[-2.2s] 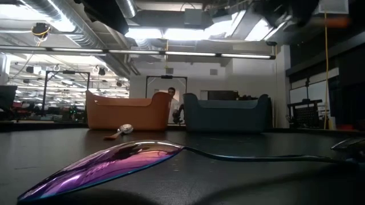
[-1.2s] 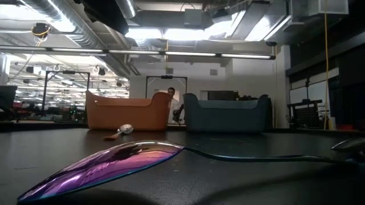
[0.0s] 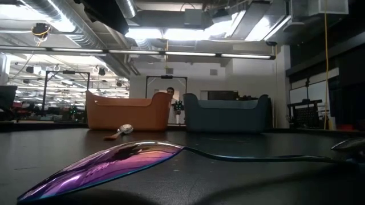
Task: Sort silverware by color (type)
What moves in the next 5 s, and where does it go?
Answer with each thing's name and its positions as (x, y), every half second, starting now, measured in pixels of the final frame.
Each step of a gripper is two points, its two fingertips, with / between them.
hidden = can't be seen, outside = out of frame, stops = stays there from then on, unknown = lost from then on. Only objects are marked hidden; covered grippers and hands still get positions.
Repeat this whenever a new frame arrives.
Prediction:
robot's right gripper: outside outside outside outside outside outside outside outside/(363, 129) outside outside/(363, 141) outside

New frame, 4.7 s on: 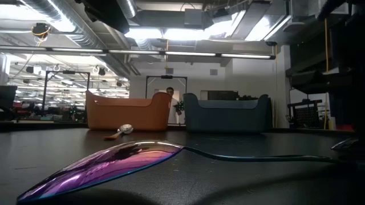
iridescent purple spoon: hidden hidden hidden hidden hidden hidden (349, 94) (298, 16) (263, 15) (247, 14) (228, 15)
robot's left gripper: (128, 32)/(128, 30) (128, 32)/(128, 29) (128, 32)/(128, 29) (128, 32)/(128, 29) (128, 32)/(128, 29) (128, 32)/(128, 29) (128, 32)/(128, 29) (129, 32)/(128, 29) (130, 31)/(130, 28) outside outside
robot's right gripper: outside outside outside outside (361, 118)/(361, 118) (332, 86)/(331, 86) (318, 34)/(318, 34) outside outside outside outside

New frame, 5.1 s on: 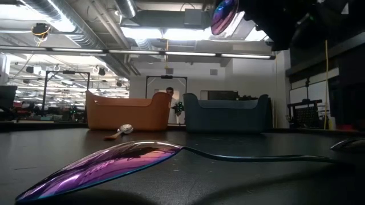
iridescent purple spoon: (225, 15) (217, 12) (214, 12) (215, 13) (216, 16) (216, 17) (214, 17) (168, 6) hidden hidden hidden
robot's right gripper: outside outside outside outside outside outside outside outside (229, 0)/(215, 11) stops

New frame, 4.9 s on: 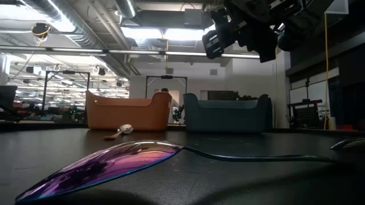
robot's left gripper: outside outside outside outside outside outside outside (118, 28)/(121, 19) (168, 36)/(172, 30) (162, 62)/(167, 59) (140, 78)/(145, 76)
robot's right gripper: (229, 2)/(215, 12) (225, 4)/(211, 14) (224, 4)/(211, 15) (224, 5)/(211, 15) (224, 5)/(211, 15) (224, 5)/(211, 15) (224, 4)/(211, 14) outside outside/(222, 1) (241, 39)/(234, 45) (248, 57)/(241, 63)

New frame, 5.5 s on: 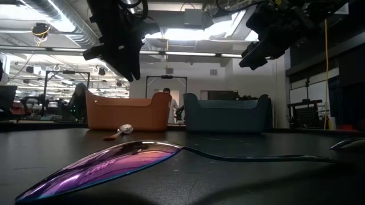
silver spoon with orange handle: (120, 132) (120, 132) (120, 132) (120, 132) (121, 133) (121, 133) (121, 133) (169, 123) (216, 76) (223, 41) (223, 38)
robot's left gripper: (132, 81)/(138, 79) (124, 101)/(131, 100) (116, 125)/(122, 126) (116, 132)/(122, 133) (117, 135)/(124, 136) (120, 135)/(123, 136) (122, 136)/(123, 136) (163, 129)/(163, 129) (218, 76)/(219, 75) (224, 39)/(224, 39) (225, 37)/(225, 36)
robot's right gripper: (248, 58)/(241, 63) (247, 57)/(241, 63) (247, 57)/(241, 63) (247, 57)/(241, 63) (247, 57)/(241, 63) (247, 57)/(241, 63) (254, 63)/(247, 69) (253, 63)/(247, 69) (258, 73)/(255, 80) (234, 47)/(231, 55) (224, 42)/(223, 48)

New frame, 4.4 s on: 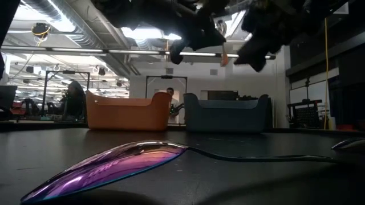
silver spoon with orange handle: (223, 42) (223, 39) (223, 38) (224, 37) (224, 37) (225, 38) (226, 40) (229, 42) (237, 43) (244, 47) (250, 49)
robot's left gripper: (224, 42)/(224, 42) (225, 37)/(225, 36) (225, 36)/(225, 36) (225, 35)/(225, 35) (225, 36)/(225, 36) (225, 37)/(226, 37) (226, 39)/(226, 39) (226, 39)/(226, 39) (224, 40)/(229, 36) (226, 42)/(231, 37) (228, 46)/(232, 41)
robot's right gripper: (239, 55)/(236, 63) (226, 39)/(224, 46) (220, 36)/(220, 42) (213, 46)/(214, 52) (212, 51)/(212, 51) (213, 53)/(213, 53) (214, 55)/(214, 55) (215, 56)/(215, 56) (228, 53)/(228, 53) (232, 55)/(232, 55) (237, 62)/(237, 62)

